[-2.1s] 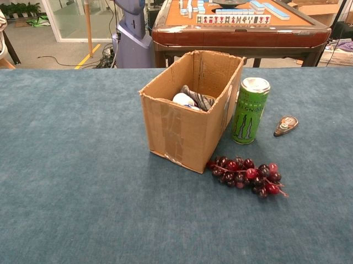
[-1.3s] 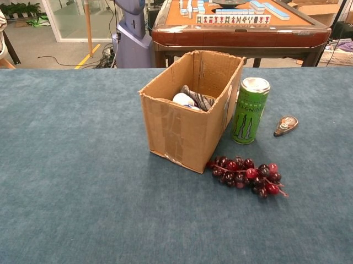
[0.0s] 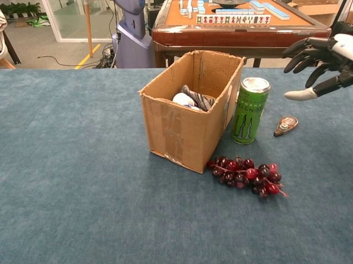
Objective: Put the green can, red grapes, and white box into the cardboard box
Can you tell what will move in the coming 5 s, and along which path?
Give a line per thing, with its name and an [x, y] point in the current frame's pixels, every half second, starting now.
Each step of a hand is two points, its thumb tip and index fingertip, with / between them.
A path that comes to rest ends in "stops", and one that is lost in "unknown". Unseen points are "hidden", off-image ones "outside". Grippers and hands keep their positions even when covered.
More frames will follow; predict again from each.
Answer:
green drink can: [250, 111] [250, 111] [250, 111] [251, 112] [258, 105] [295, 69] [304, 20] [257, 4] [213, 22] [210, 73] [215, 74]
five-fingered robot hand: [285, 95]/[282, 54] [266, 106]/[264, 67] [257, 110]/[254, 73] [251, 115]/[248, 79] [256, 111]/[259, 75] [293, 80]/[304, 31] [333, 36]/[346, 0] outside [211, 9]/[221, 1] [204, 43]/[219, 6] [253, 55]/[256, 10]

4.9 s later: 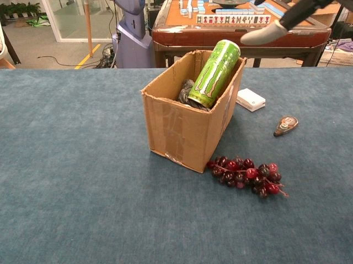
bunch of red grapes: [247, 175] [247, 175] [247, 175] [247, 175] [247, 175] [247, 175] [250, 176] [259, 176] [274, 154] [292, 65] [244, 16]
five-fingered robot hand: [241, 40]/[255, 3] [303, 112]/[260, 41] [303, 151]/[261, 90] [289, 172]/[249, 120] [274, 182]/[236, 133] [267, 190]/[230, 144] [261, 190]/[228, 152] [256, 182]/[232, 160] [275, 160]/[250, 139] [289, 77]/[265, 45] [230, 12]/[218, 5]

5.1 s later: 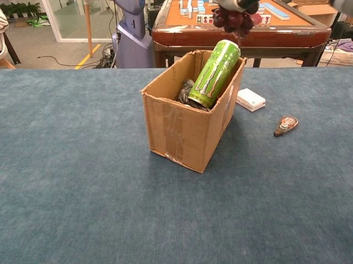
bunch of red grapes: [232, 9] [187, 73] [185, 85] stops
correction tape dispenser: [286, 125] [286, 125] [286, 125] [286, 125] [286, 125] [286, 125] [286, 125] [286, 125] [286, 125] [286, 124] [288, 110]
five-fingered robot hand: [215, 0]/[205, 0] [202, 32]/[204, 0] [250, 23]/[248, 0] [324, 48]/[311, 13] [309, 92]/[298, 70] [293, 117]/[278, 96] [288, 126]/[271, 107] [290, 130]/[273, 114] [290, 132]/[276, 118] [290, 131]/[280, 120] [292, 118]/[281, 105]

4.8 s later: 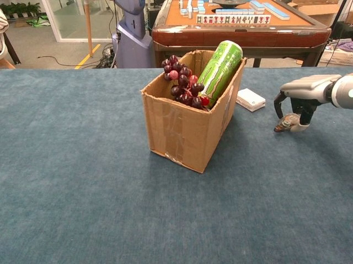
correction tape dispenser: [287, 123] [290, 90] [268, 28] [197, 46] hidden hidden hidden hidden hidden hidden hidden
five-fingered robot hand: [291, 130]/[281, 118] [293, 100]/[281, 85] [270, 41]/[258, 21] [200, 59]/[192, 37] [208, 32]/[193, 0] [272, 6]/[262, 0] [299, 29]/[286, 2] [288, 60]/[274, 30] [275, 81]/[261, 53] [263, 95]/[248, 69] [255, 105]/[240, 81]

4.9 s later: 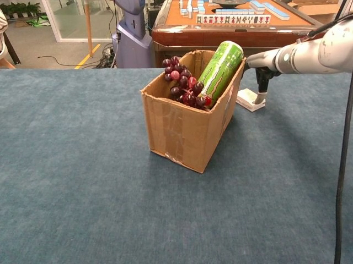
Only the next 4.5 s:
small white box: [250, 100] [250, 100] [252, 101] [256, 100] [261, 72] [278, 32] [240, 31] [217, 64] [210, 80] [210, 80]
five-fingered robot hand: [255, 103]/[240, 79] [255, 109]/[239, 86] [257, 112]/[243, 89] [259, 111]/[247, 89] [266, 86]/[252, 59] [285, 50]/[268, 16] [250, 52]/[228, 12] [220, 66]/[189, 16] [239, 60]/[214, 18] outside

